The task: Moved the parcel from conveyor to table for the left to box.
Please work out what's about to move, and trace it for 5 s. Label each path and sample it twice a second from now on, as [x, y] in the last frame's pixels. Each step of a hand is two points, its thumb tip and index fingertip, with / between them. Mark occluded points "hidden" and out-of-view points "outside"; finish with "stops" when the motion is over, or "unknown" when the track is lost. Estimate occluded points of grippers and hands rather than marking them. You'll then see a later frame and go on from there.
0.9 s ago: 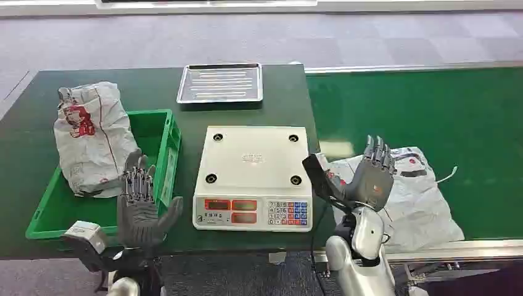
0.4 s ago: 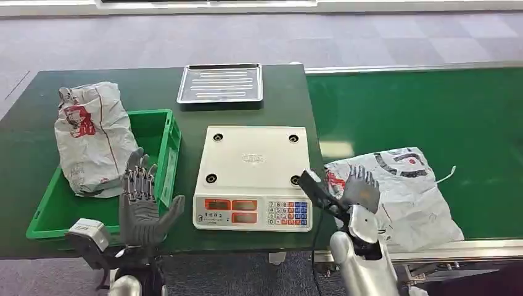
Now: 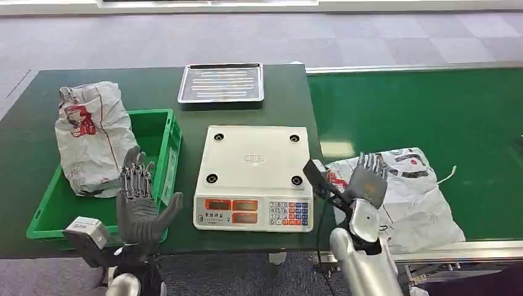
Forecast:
white parcel with black and red logo: [394, 199] [394, 199] [394, 200] [378, 196] [372, 196] [400, 117] [282, 141] [263, 152] [256, 157] [254, 162] [254, 164]
white parcel with red print: hidden [521, 141] [519, 145] [516, 150] [514, 153] hidden [516, 163] [514, 166] [512, 169] [510, 171] [508, 174]
left robot hand: [179, 193]/[153, 163] [181, 188]/[154, 159] [178, 185]/[152, 157] [172, 174]/[145, 145] [163, 175]/[133, 147] [153, 186]/[121, 160] [163, 173]/[134, 148] [169, 173]/[141, 147] [172, 172]/[144, 146] [138, 158]/[83, 131] [176, 146]/[143, 104]
right robot hand: [333, 184]/[361, 153] [373, 190]/[398, 160] [350, 205]/[357, 186] [328, 207]/[324, 193] [325, 202]/[320, 188] [324, 113]/[330, 90] [277, 92]/[286, 72] [252, 110]/[253, 89] [241, 118]/[238, 96] [264, 117]/[326, 62] [349, 135]/[446, 90]

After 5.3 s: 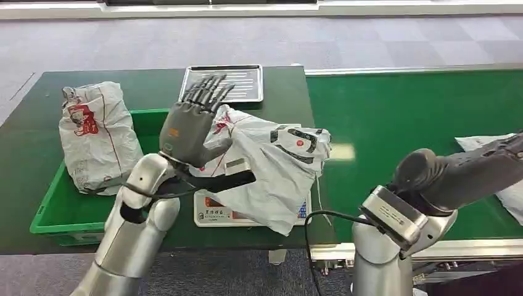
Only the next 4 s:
white parcel with black and red logo: [255, 164] [255, 165] [256, 165] [254, 166] [245, 145] [171, 77] [79, 56] [88, 84] [96, 111]
white parcel with red print: [507, 176] [503, 180] [499, 182] [494, 183] [488, 183] [482, 183] [475, 184] [471, 184] [466, 185]
left robot hand: [230, 141]/[233, 85] [235, 156]/[253, 115] [230, 171]/[254, 139] [229, 176]/[251, 152] [224, 154]/[237, 134] [152, 93]/[151, 67] [68, 79]/[53, 53] [58, 116]/[37, 84] [49, 153]/[22, 114]
right robot hand: [421, 153]/[522, 135] [412, 147]/[522, 123] [406, 145]/[522, 115] [406, 144]/[522, 117] [417, 145]/[522, 133] [438, 147]/[522, 151] [441, 147]/[522, 150] [433, 148]/[522, 140] [425, 148]/[522, 130]

